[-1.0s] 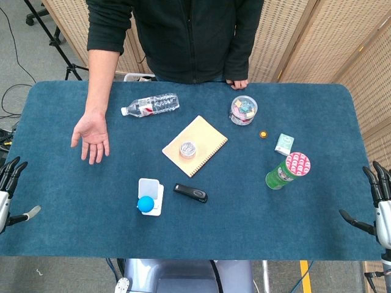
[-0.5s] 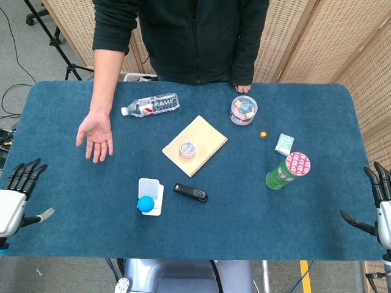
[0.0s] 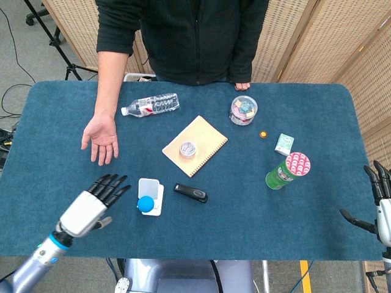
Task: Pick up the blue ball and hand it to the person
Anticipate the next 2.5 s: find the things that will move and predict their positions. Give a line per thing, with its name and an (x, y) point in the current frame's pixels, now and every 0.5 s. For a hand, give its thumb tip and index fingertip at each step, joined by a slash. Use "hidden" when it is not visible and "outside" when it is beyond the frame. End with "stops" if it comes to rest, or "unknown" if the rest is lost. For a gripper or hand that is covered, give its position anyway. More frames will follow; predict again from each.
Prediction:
blue ball: (145, 204) (145, 204) (145, 204) (132, 189) (102, 158) (96, 150)
left robot hand: (111, 219)/(130, 186) (145, 217)/(163, 194) (141, 213)/(153, 195) (128, 198)/(136, 180) (100, 168)/(104, 147) (93, 162)/(95, 123)

